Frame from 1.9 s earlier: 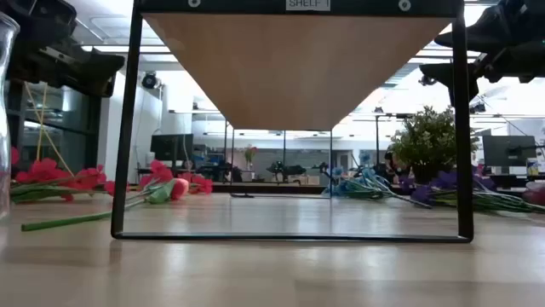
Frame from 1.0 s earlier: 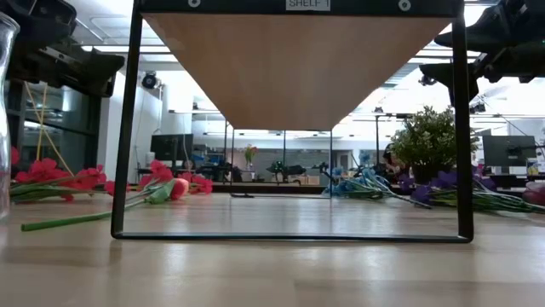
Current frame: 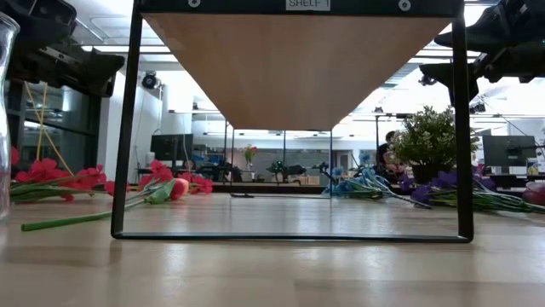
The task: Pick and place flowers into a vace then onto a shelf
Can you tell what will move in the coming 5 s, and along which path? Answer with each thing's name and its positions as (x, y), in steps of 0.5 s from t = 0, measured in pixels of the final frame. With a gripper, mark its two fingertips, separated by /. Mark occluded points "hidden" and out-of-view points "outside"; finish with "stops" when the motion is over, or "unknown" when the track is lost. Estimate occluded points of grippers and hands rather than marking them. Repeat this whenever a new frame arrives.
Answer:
robot's left gripper: (146, 72)/(94, 41) (139, 84)/(103, 28) (145, 37)/outside outside outside outside (139, 43)/(165, 19) (143, 44)/(169, 22) (146, 60)/(174, 43) (145, 78)/(178, 71) (142, 82)/(176, 79)
robot's right gripper: (434, 48)/(420, 73) (434, 48)/(421, 73) (437, 17)/(421, 49) outside/(439, 1) outside outside outside stops

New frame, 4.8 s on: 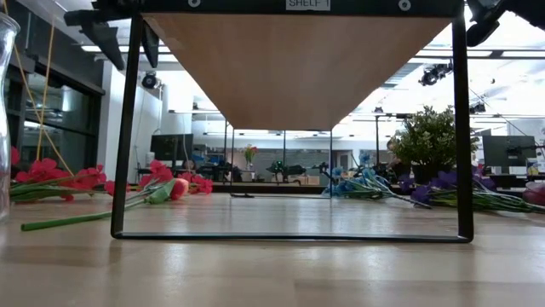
robot's left gripper: (141, 80)/(175, 76) (127, 102)/(162, 104) (150, 132)/(183, 127) (148, 153)/(182, 146) (153, 170)/(188, 164) (155, 173)/(189, 170) (146, 197)/(183, 191) (152, 196)/(188, 190) (150, 199)/(186, 196) (151, 201)/(182, 200) (165, 198)/(179, 197)

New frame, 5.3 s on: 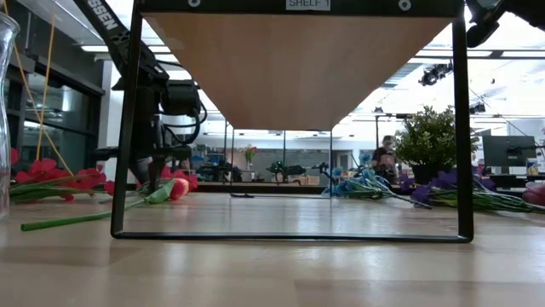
red flower bunch: (158, 182) (164, 179) (170, 164) (171, 135) (173, 94) hidden hidden hidden hidden (136, 2) hidden
robot's left gripper: (170, 197)/(176, 197) (179, 196)/(183, 196) (185, 181)/(189, 180) (185, 147)/(188, 146) (187, 101)/(190, 99) (191, 59)/(194, 57) (193, 47)/(196, 45) (193, 29)/(195, 26) (198, 12)/(199, 8) outside outside

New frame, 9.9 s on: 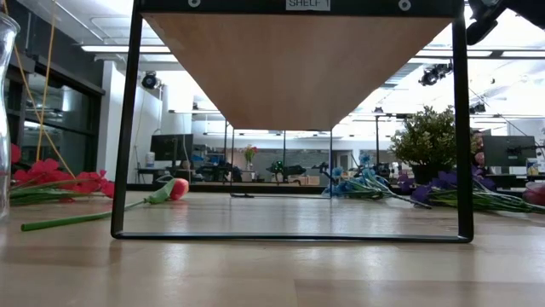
clear glass vase: (4, 115) (4, 115) (9, 115) (9, 115) (9, 115) (8, 113) (2, 106) (2, 104) (2, 104) (2, 89) (3, 34)

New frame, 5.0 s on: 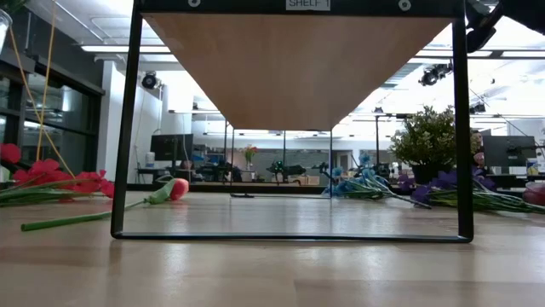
red flower bunch: (10, 5) (10, 5) (10, 4) (72, 3) stops
robot's left gripper: outside outside (98, 8)/outside (97, 21)/outside (92, 20)/outside (72, 21)/outside outside outside outside outside outside

